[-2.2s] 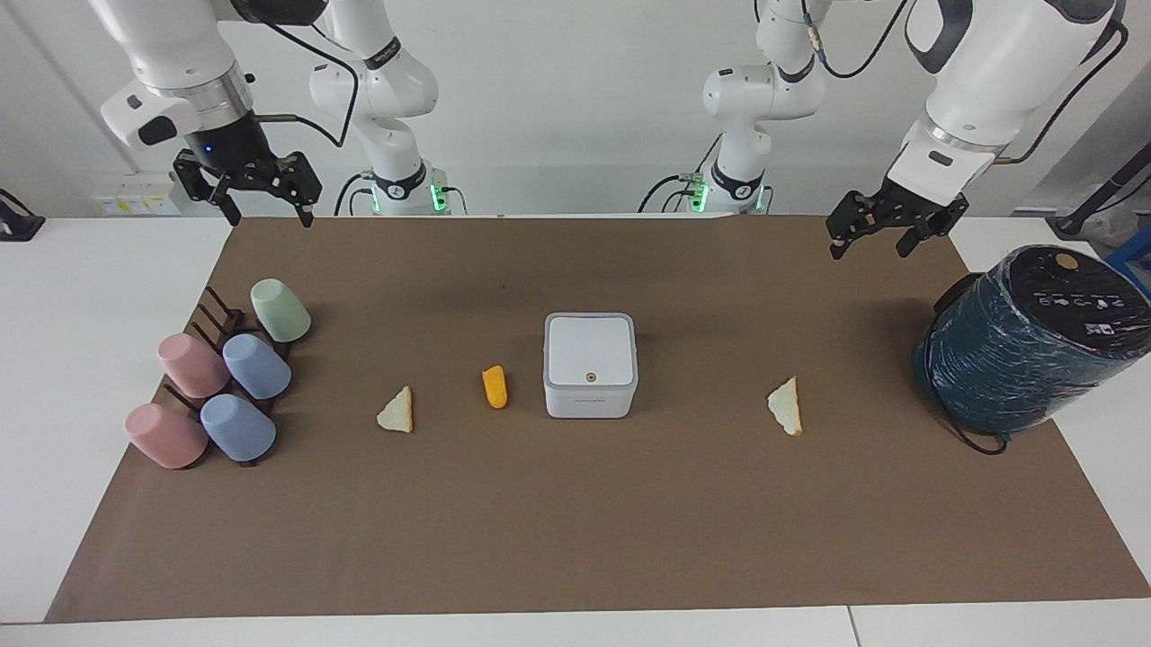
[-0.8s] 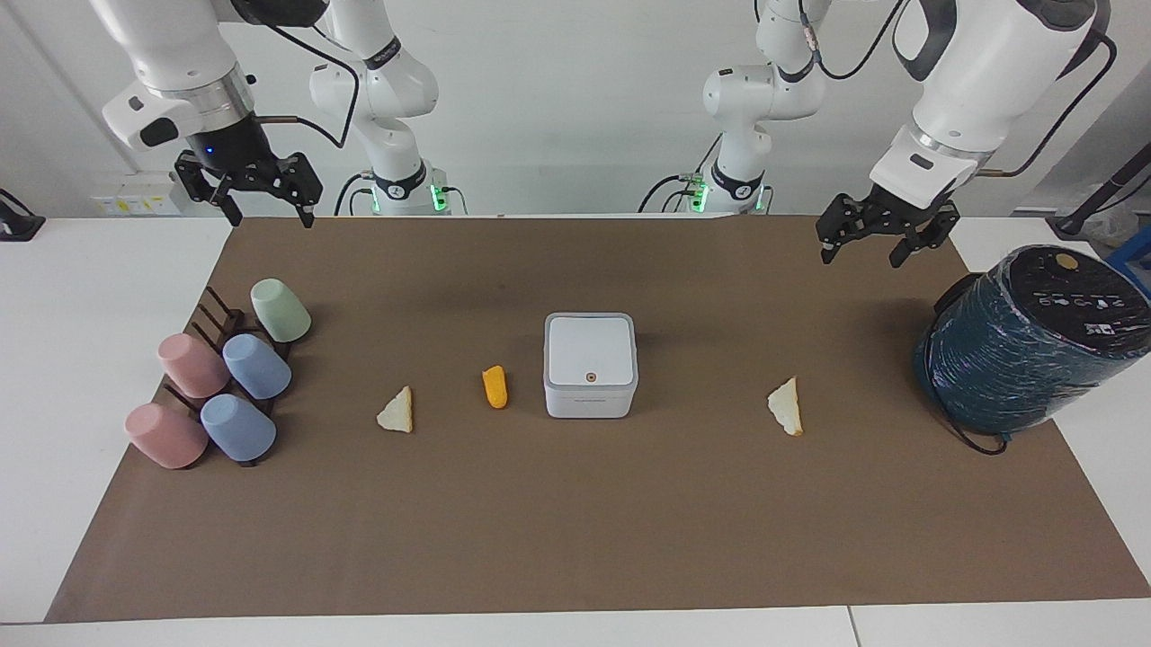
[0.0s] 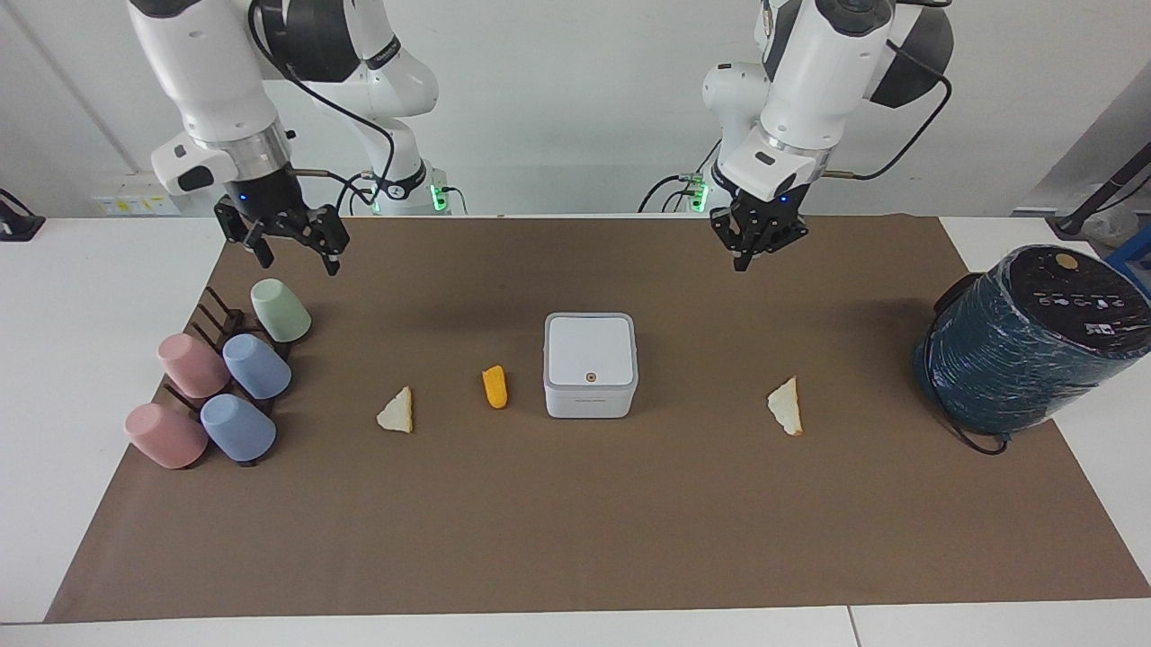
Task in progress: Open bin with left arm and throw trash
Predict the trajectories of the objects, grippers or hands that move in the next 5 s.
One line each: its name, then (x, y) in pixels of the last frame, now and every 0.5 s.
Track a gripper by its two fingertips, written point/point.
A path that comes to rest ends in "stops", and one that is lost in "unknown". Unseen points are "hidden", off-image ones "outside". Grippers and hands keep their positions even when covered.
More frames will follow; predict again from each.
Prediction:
triangular bread piece: (397, 412) (397, 412) (397, 412) (397, 412) (397, 416) (397, 421) (414, 399) (454, 367) (537, 351) (583, 360) (599, 355)
robot's left gripper: (736, 267)/(739, 268) (672, 300)/(673, 300) (641, 337)/(641, 337) (610, 355)/(611, 355) (596, 364)/(597, 364) (590, 366)/(591, 366) (662, 344)/(663, 344) (780, 377)/(781, 377) (797, 396)/(834, 397) (781, 416)/(820, 419) (778, 416)/(801, 418)
robot's right gripper: (272, 266)/(333, 272) (340, 358)/(397, 361) (386, 397)/(436, 401) (387, 398)/(435, 403) (400, 403)/(422, 406) (405, 406)/(414, 407) (404, 400)/(409, 400) (465, 347)/(471, 347) (541, 331)/(547, 329) (568, 350)/(573, 347) (581, 345)/(589, 340)

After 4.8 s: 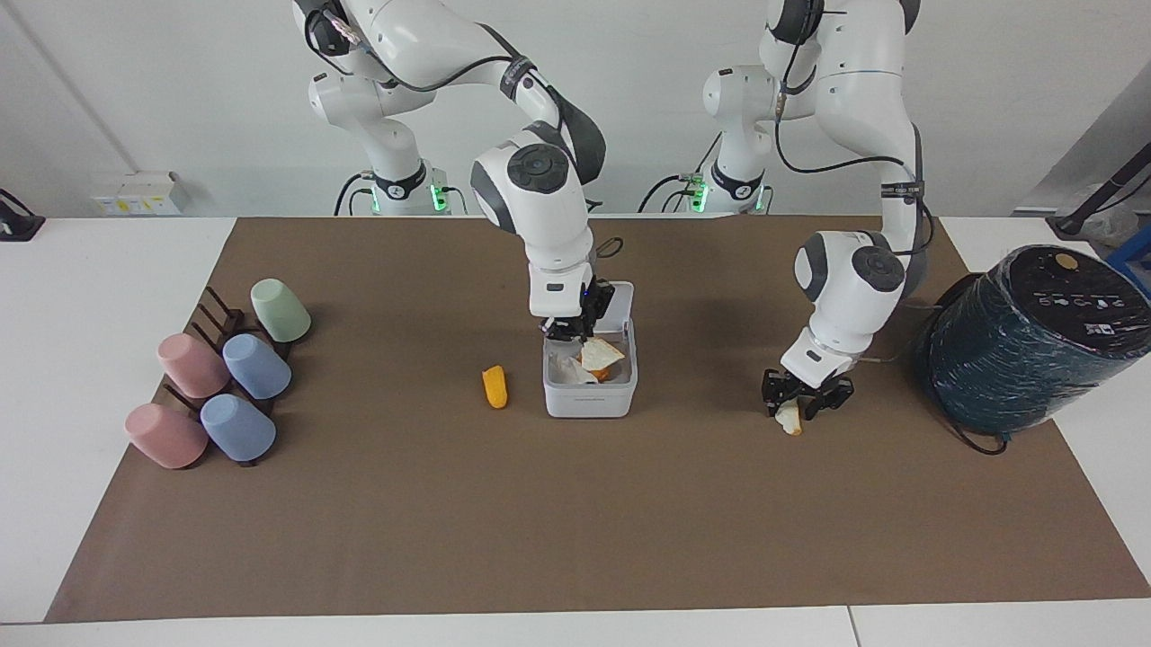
long bread piece: (788, 410) (787, 412) (774, 414) (667, 378) (604, 368) (585, 370) stops
orange food piece: (495, 386) (495, 386) (495, 386) (495, 386) (495, 386) (495, 386) (490, 388) (464, 381) (526, 356) (586, 347) (571, 364)
robot's left gripper: (774, 415)/(808, 418) (783, 416)/(797, 417) (767, 414)/(775, 415) (657, 374)/(666, 375) (586, 367)/(595, 367) (579, 364)/(611, 365) (670, 353)/(702, 351) (808, 319)/(840, 320) (844, 269)/(877, 272) (816, 272)/(850, 274) (832, 269)/(868, 270)
robot's right gripper: (583, 343)/(587, 340) (570, 352)/(600, 330) (534, 365)/(582, 338) (459, 388)/(510, 363) (460, 389)/(505, 366) (468, 392)/(509, 371) (484, 394)/(501, 385) (450, 384)/(470, 375) (515, 356)/(535, 347) (579, 346)/(598, 339) (568, 355)/(597, 345)

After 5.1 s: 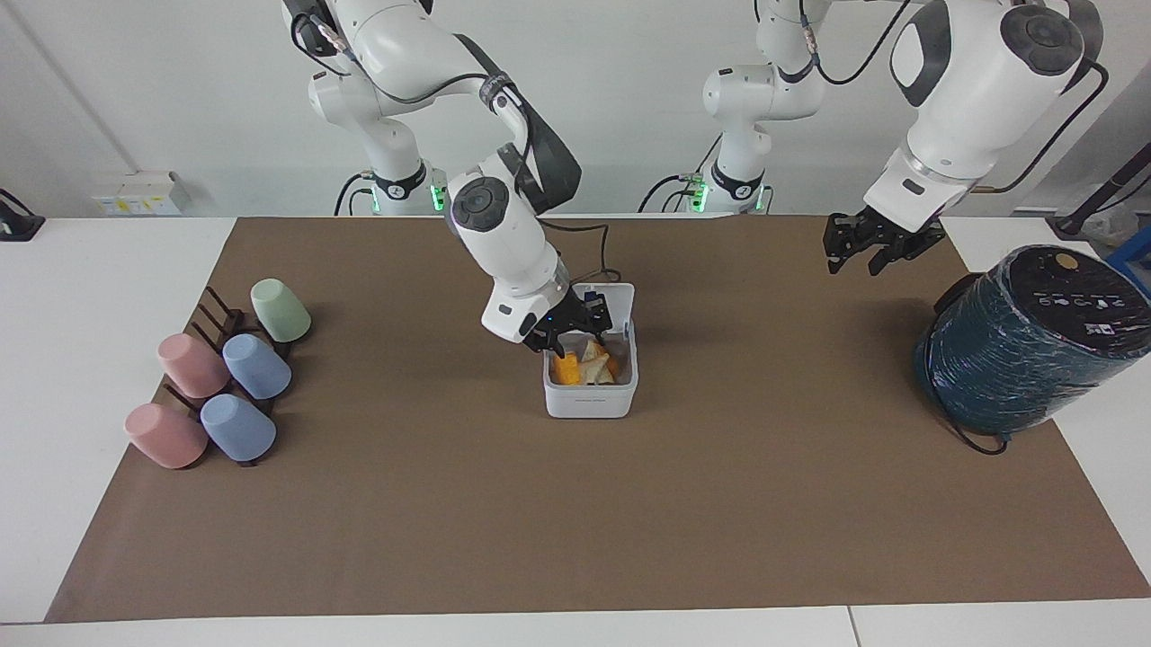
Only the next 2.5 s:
robot's left gripper: (834, 269)/(872, 270) (836, 267)/(886, 269) (845, 269)/(895, 272) (845, 272)/(902, 275) (847, 271)/(911, 273) (848, 269)/(913, 272)
robot's right gripper: (564, 355)/(600, 343) (538, 366)/(590, 351) (405, 389)/(469, 382) (282, 318)/(352, 324) (216, 248)/(285, 256) (234, 244)/(300, 248)

